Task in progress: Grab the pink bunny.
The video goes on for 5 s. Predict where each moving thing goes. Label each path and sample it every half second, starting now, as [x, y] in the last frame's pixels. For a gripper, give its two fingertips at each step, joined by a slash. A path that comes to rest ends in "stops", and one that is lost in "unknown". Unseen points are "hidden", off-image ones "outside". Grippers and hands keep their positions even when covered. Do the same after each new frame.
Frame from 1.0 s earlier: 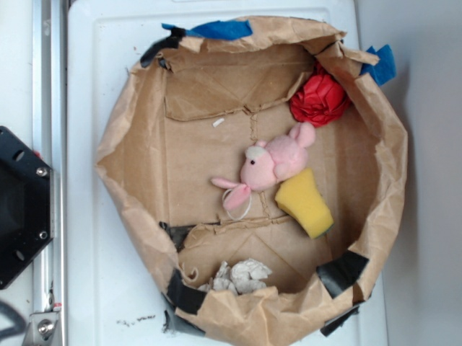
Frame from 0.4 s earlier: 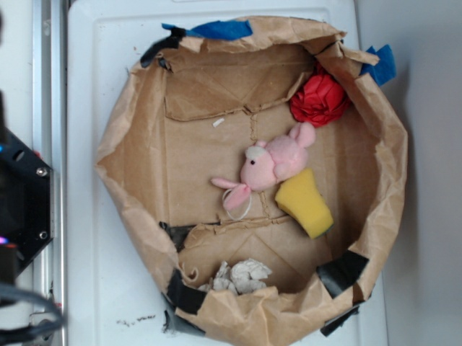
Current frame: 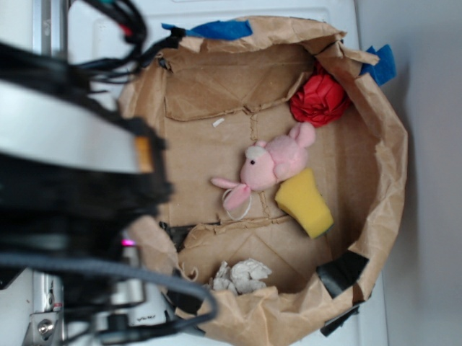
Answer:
pink plush bunny: [269, 165] [269, 165] [269, 165] [269, 165] [269, 165] [269, 165] [269, 166] [271, 162] [271, 156] [271, 155] [282, 154]
yellow sponge: [305, 203] [305, 203] [305, 203] [305, 203] [305, 203] [305, 203] [305, 203] [305, 202] [307, 201] [307, 201] [314, 197]
black robot gripper: [108, 123]/[119, 249] [171, 132]/[179, 249] [195, 135]/[205, 248] [219, 140]/[236, 247] [240, 140]/[248, 242] [250, 133]/[252, 232] [259, 137]/[258, 227] [264, 129]/[263, 215] [261, 118]/[261, 204] [262, 121]/[262, 194] [274, 129]/[279, 187]

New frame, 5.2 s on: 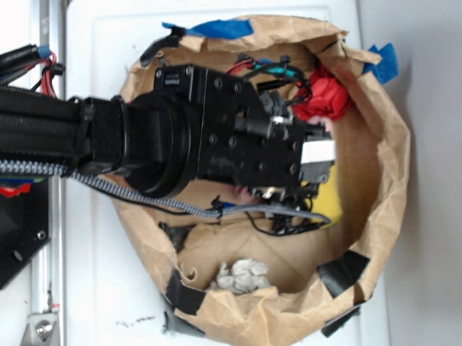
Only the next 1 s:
pink plush bunny: [287, 154] [272, 163] [236, 177]
yellow sponge: [318, 195] [306, 202] [281, 216]
black robot gripper: [280, 133]/[287, 185] [267, 144]/[273, 192] [239, 157]/[245, 206]

